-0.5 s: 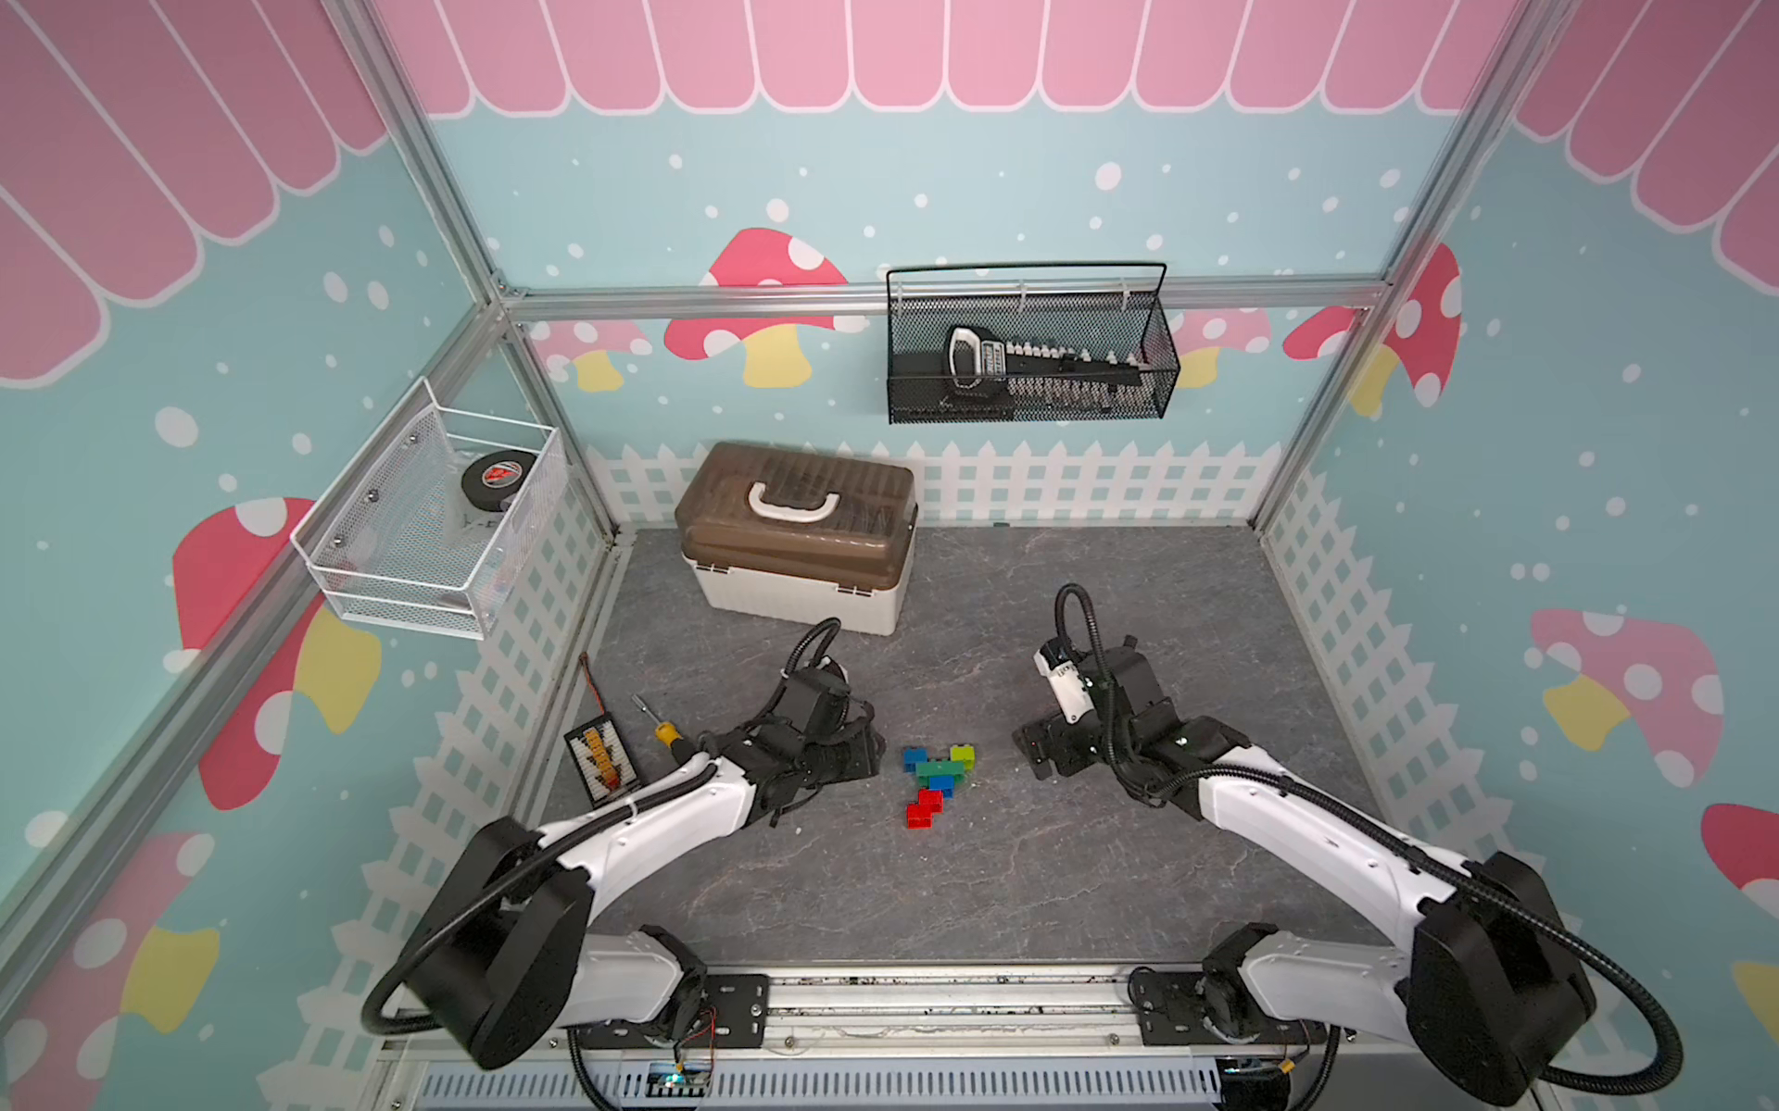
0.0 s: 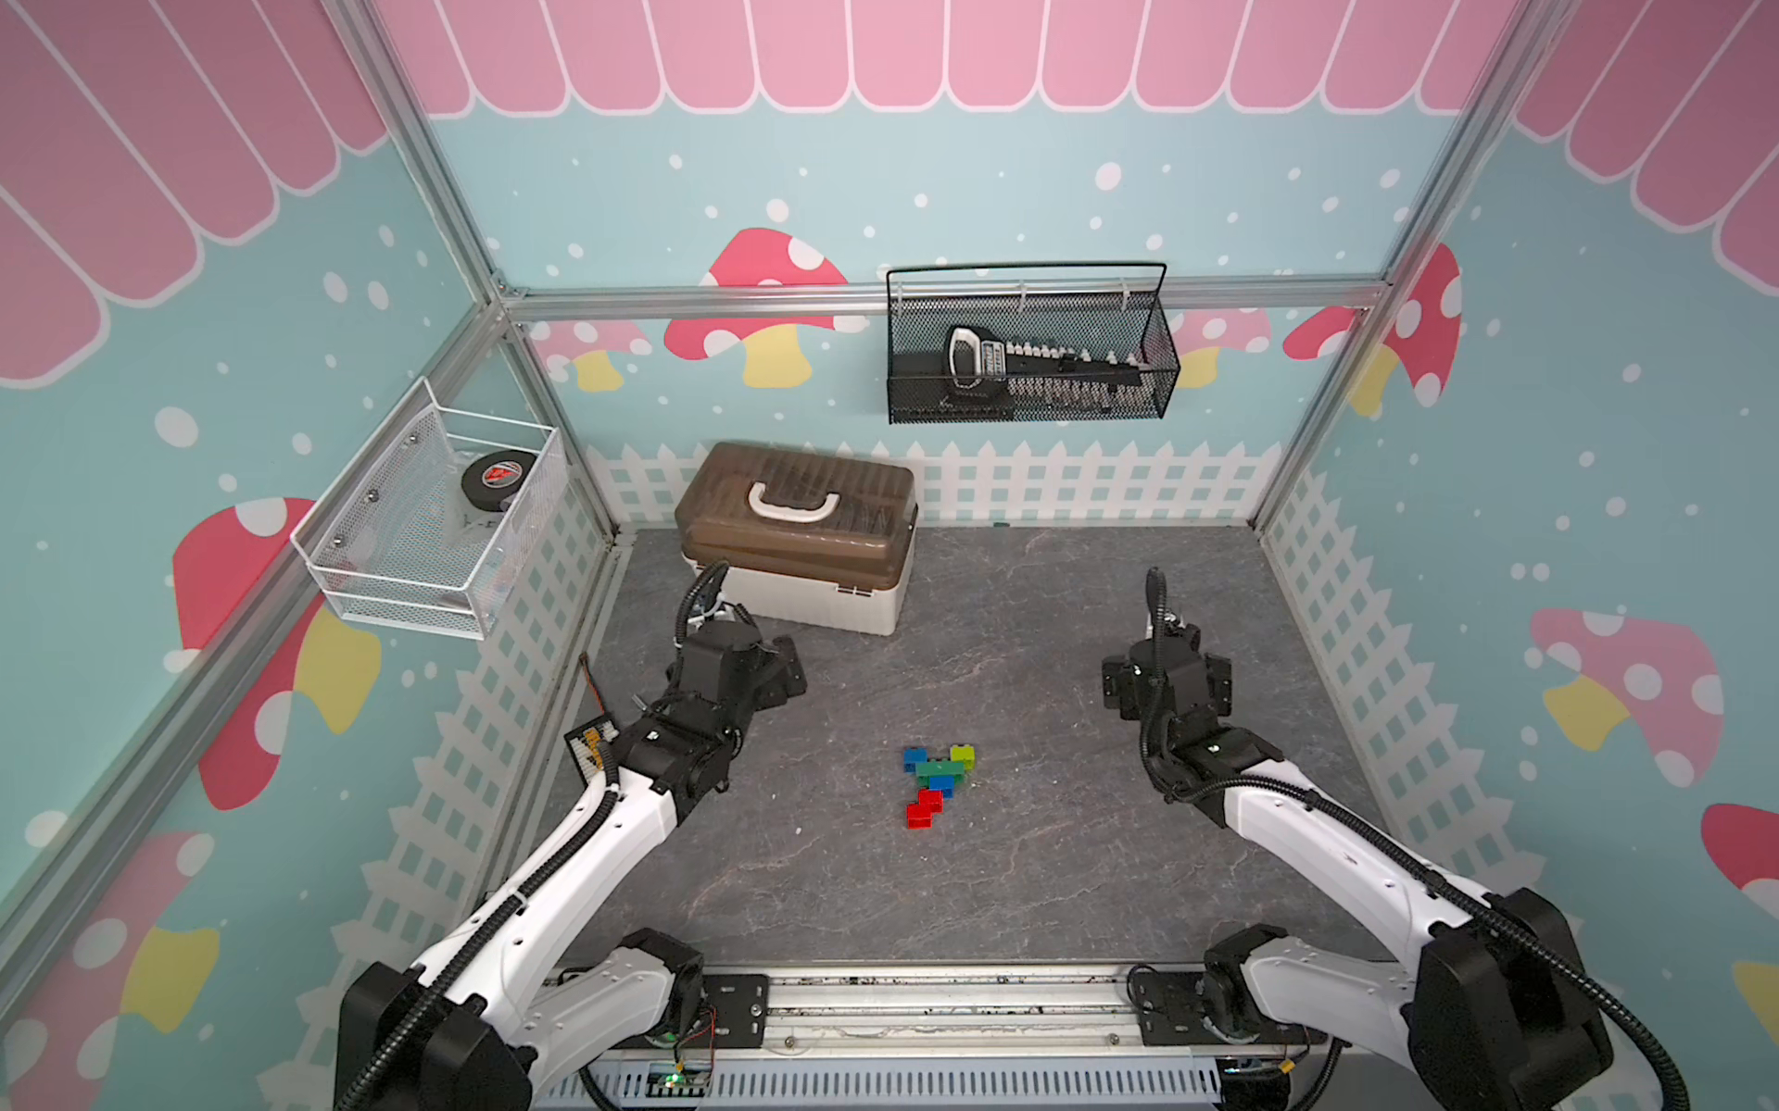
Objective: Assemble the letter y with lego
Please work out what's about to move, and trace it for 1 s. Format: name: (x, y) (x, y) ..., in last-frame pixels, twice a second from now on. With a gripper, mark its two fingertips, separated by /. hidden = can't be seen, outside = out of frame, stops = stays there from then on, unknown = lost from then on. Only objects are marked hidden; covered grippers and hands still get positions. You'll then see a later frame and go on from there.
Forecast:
robot's left gripper: (711, 660)/(785, 642) (641, 685)/(711, 662) (666, 682)/(734, 666)
robot's right gripper: (1125, 657)/(1204, 659) (1187, 685)/(1261, 698) (1164, 678)/(1236, 685)

